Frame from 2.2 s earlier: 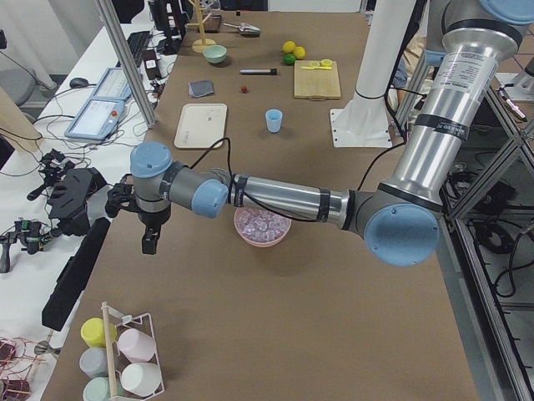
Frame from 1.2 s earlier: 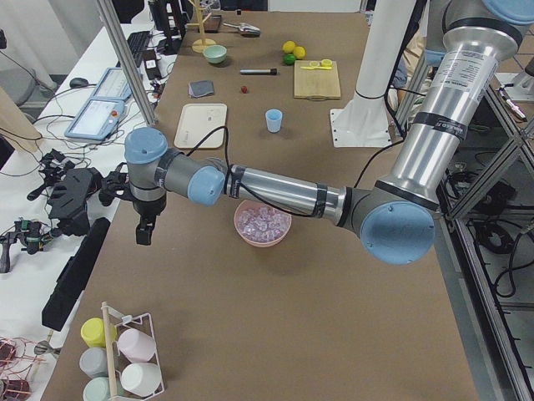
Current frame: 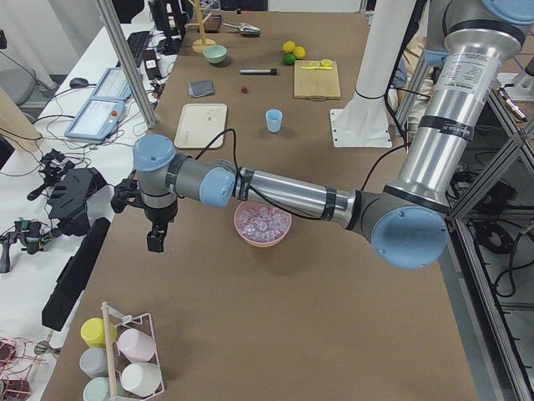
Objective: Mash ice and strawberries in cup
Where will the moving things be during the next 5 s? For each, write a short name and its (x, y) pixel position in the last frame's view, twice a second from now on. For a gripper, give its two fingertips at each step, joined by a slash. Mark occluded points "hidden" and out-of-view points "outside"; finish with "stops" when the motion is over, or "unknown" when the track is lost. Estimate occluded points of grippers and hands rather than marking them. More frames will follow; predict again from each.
robot's left gripper: (159, 251)/(170, 224) (163, 246)/(172, 219) (166, 238)/(174, 211) (174, 216)/(187, 192) (200, 199)/(217, 182) (217, 199)/(238, 187) (234, 208)/(256, 199) (238, 214)/(260, 208) (245, 217)/(268, 213) (251, 219)/(274, 215) (255, 219)/(277, 216)
robot's right gripper: (238, 16)/(237, 7) (239, 16)/(237, 8) (239, 16)/(237, 8) (239, 17)/(237, 8) (239, 17)/(238, 8) (238, 19)/(240, 10) (240, 25)/(243, 16) (240, 25)/(243, 16) (242, 24)/(245, 15) stops

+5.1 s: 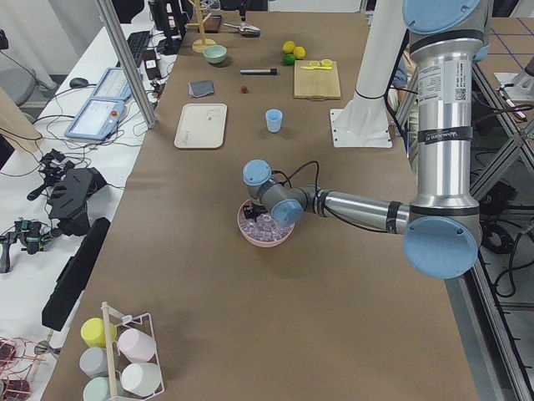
robot's left gripper: (255, 220)/(277, 217) (259, 220)/(272, 218) (259, 216)/(265, 215) (250, 207)/(257, 206) (231, 176)/(238, 175) (225, 145)/(231, 142) (236, 123)/(241, 119) (252, 115)/(257, 112) (266, 109)/(271, 106) stops

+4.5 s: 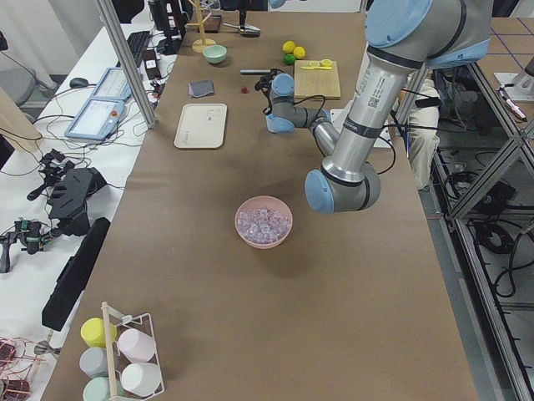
robot's left gripper: (271, 111)/(275, 108) (269, 112)/(273, 108) (259, 113)/(273, 102) (241, 128)/(258, 117) (220, 159)/(239, 148) (220, 194)/(242, 182) (227, 205)/(249, 196) (234, 217)/(257, 211) (240, 218)/(263, 213) (244, 218)/(266, 215) (244, 222)/(267, 219)
robot's right gripper: (242, 31)/(243, 20) (242, 31)/(243, 20) (242, 31)/(243, 20) (242, 32)/(243, 21) (244, 38)/(244, 27) (246, 41)/(245, 30) (247, 41)/(246, 29) (248, 39)/(249, 28) (250, 38)/(251, 27) stops

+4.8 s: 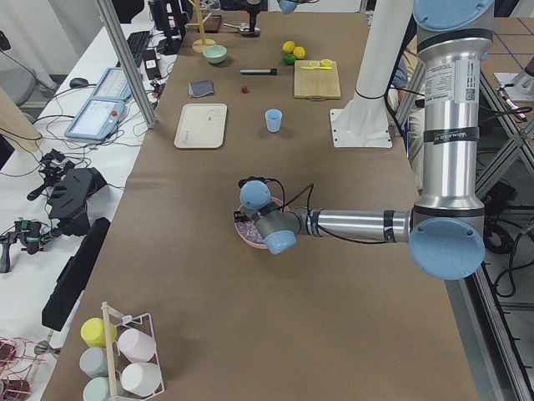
robot's left gripper: (245, 221)/(267, 218) (246, 222)/(268, 220) (254, 225)/(268, 224) (256, 221)/(263, 220) (253, 214)/(259, 213) (237, 198)/(242, 197) (230, 171)/(235, 168) (232, 139)/(237, 136) (244, 115)/(247, 112) (261, 104)/(264, 101) (266, 107)/(269, 104)

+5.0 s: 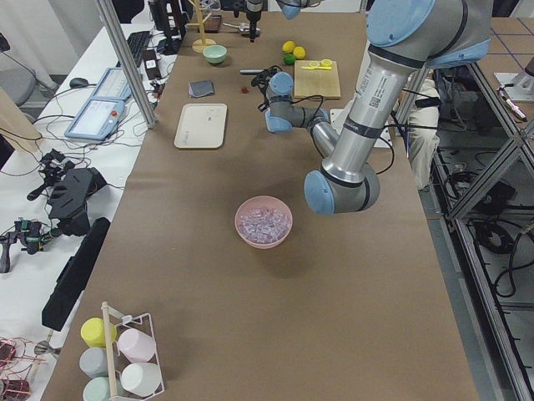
robot's left gripper: (266, 107)/(269, 104) (270, 110)/(274, 107) (270, 112)/(274, 109) (261, 118)/(275, 107) (247, 137)/(264, 127) (237, 164)/(257, 156) (229, 192)/(252, 186) (230, 204)/(253, 200) (231, 211)/(254, 209) (234, 213)/(258, 213) (242, 220)/(266, 219)
robot's right gripper: (252, 44)/(252, 31) (252, 43)/(252, 31) (252, 43)/(252, 31) (252, 44)/(252, 31) (253, 44)/(253, 32) (253, 45)/(254, 33) (254, 46)/(254, 34) (256, 46)/(257, 34) (259, 45)/(261, 32) (262, 41)/(263, 29) (262, 41)/(264, 28)

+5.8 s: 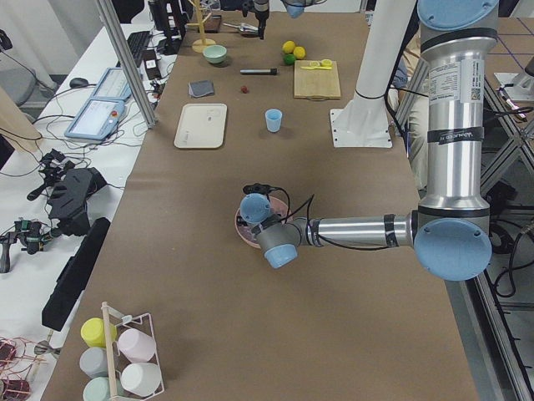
robot's left gripper: (248, 224)/(272, 223) (249, 226)/(271, 226) (253, 225)/(265, 225) (249, 216)/(260, 216) (233, 206)/(244, 205) (223, 196)/(235, 193) (219, 172)/(229, 167) (230, 142)/(240, 136) (247, 119)/(255, 114) (263, 111)/(270, 106) (270, 113)/(277, 108)

